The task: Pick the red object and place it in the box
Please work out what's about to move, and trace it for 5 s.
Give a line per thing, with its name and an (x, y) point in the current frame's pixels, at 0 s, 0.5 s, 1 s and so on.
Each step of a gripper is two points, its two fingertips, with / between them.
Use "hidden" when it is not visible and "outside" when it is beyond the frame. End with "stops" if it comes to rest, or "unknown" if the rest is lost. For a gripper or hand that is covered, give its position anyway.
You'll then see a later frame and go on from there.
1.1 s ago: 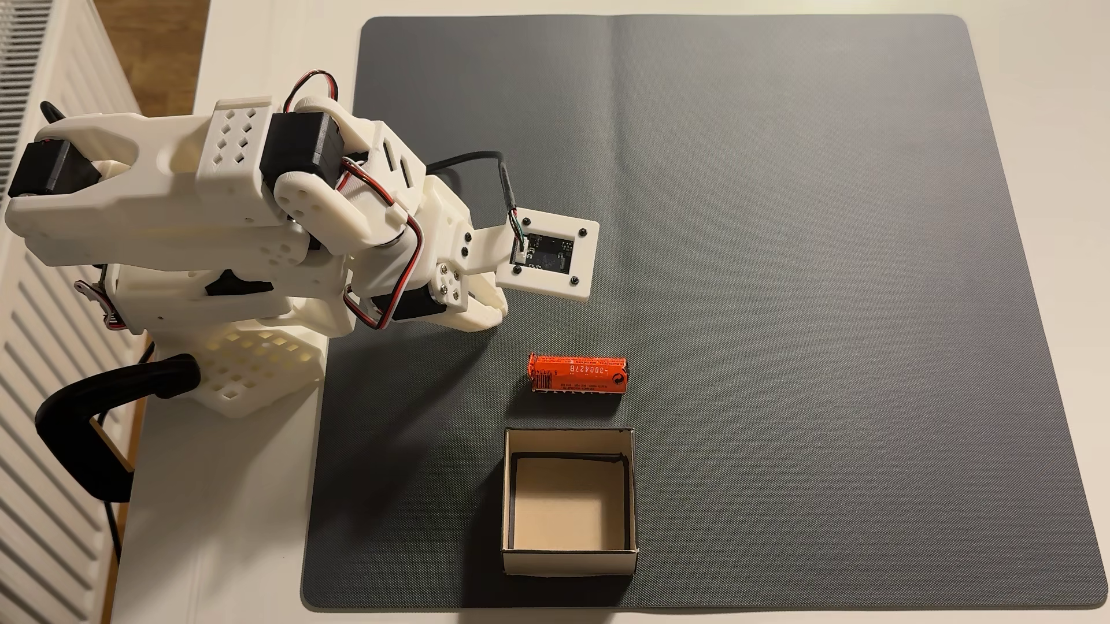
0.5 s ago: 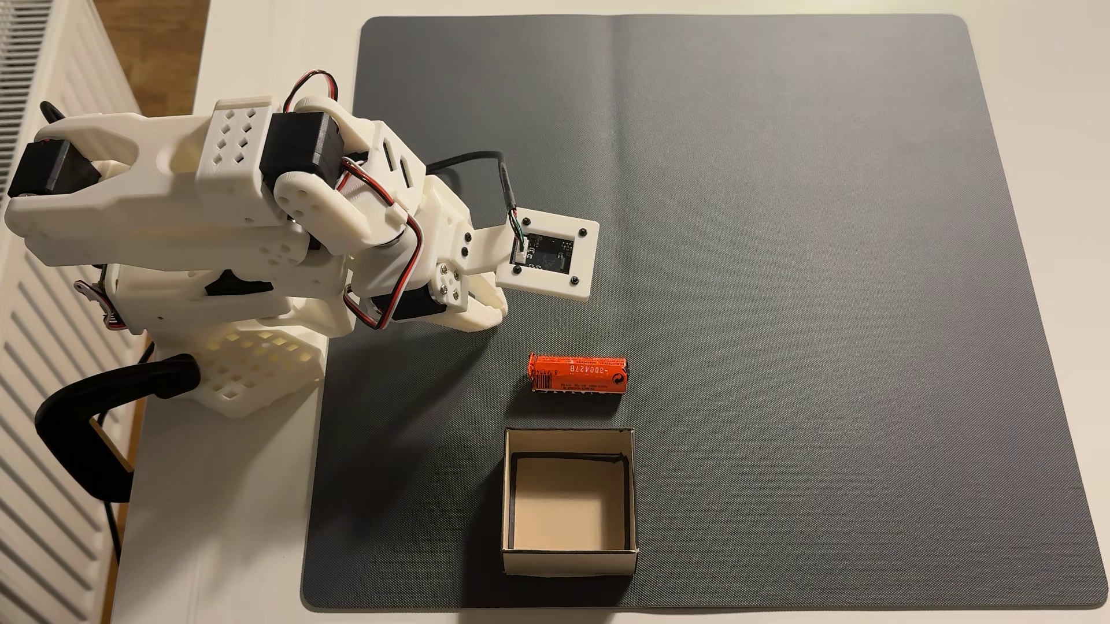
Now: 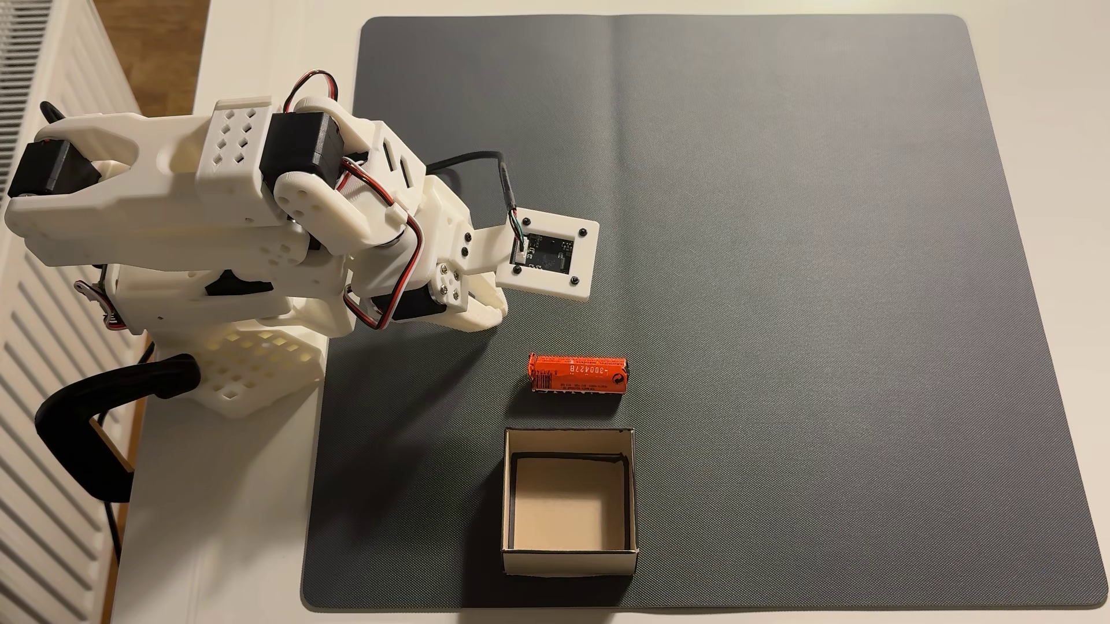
gripper: (523, 334)/(523, 334) (523, 334)/(523, 334) (620, 295)/(620, 295) (609, 347)/(609, 347) (612, 351)/(589, 359) (603, 360)/(576, 367) (613, 371)/(585, 376) (608, 374)/(579, 379) (598, 381)/(569, 384) (602, 386)/(586, 387) (645, 358)/(629, 361)

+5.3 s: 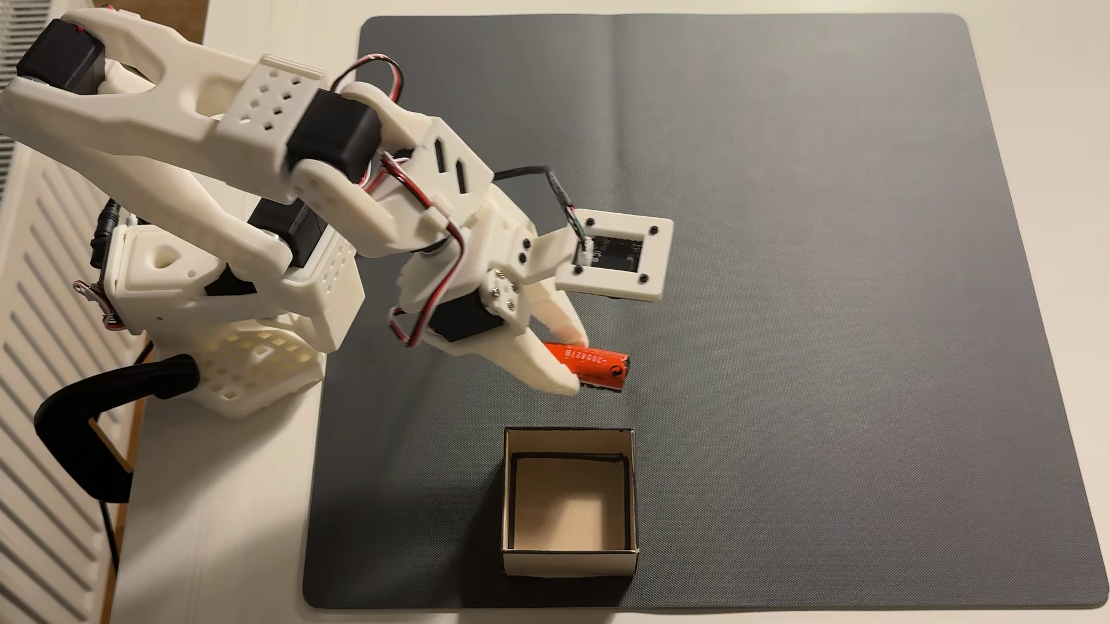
red rectangular packet: (579, 366) (552, 421) (535, 462) stops
gripper: (611, 375)/(595, 377) (558, 431)/(545, 432) (554, 474)/(542, 474) (564, 471)/(549, 471) (564, 471)/(538, 468) (602, 406)/(577, 406) (607, 325)/(607, 325) (602, 296)/(602, 296) (574, 312)/(574, 312) (525, 326)/(525, 326) (524, 326)/(524, 326)

